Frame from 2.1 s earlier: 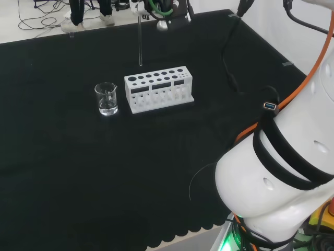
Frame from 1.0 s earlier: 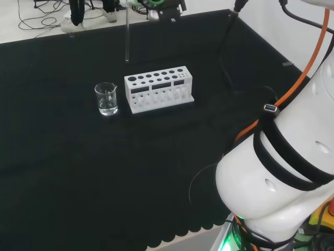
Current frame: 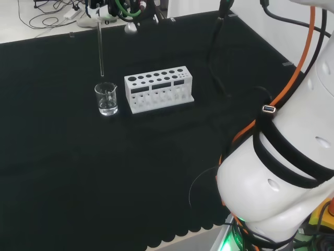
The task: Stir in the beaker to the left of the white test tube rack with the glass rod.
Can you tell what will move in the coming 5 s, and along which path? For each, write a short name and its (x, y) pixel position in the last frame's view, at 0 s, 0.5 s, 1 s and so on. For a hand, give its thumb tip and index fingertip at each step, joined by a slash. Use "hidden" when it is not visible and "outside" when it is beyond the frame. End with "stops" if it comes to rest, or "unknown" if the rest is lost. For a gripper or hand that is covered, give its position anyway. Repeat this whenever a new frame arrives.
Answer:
glass stirring rod: (100, 43) (99, 47) (101, 51) (103, 52) (106, 62) (105, 74) (108, 75) (100, 76) (104, 74) (107, 71) (109, 70)
five-fingered robot hand: (101, 16)/(96, 17) (99, 21)/(94, 22) (101, 26)/(96, 27) (104, 26)/(99, 28) (106, 37)/(101, 38) (106, 49)/(101, 51) (107, 51)/(102, 53) (99, 52)/(93, 54) (103, 49)/(98, 51) (108, 46)/(102, 48) (109, 45)/(104, 47)

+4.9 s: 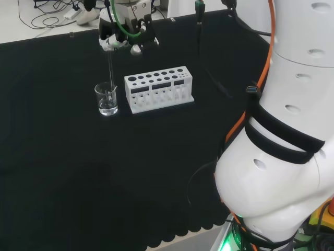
glass stirring rod: (111, 68) (103, 72) (101, 71) (107, 71) (106, 73) (100, 72) (105, 68) (109, 69) (103, 72) (103, 70) (111, 70)
five-fingered robot hand: (111, 44)/(106, 46) (103, 47)/(98, 49) (101, 47)/(96, 49) (106, 47)/(101, 49) (106, 49)/(101, 51) (100, 48)/(95, 50) (106, 44)/(100, 46) (110, 44)/(105, 47) (104, 48)/(98, 50) (103, 46)/(98, 48) (112, 45)/(106, 48)

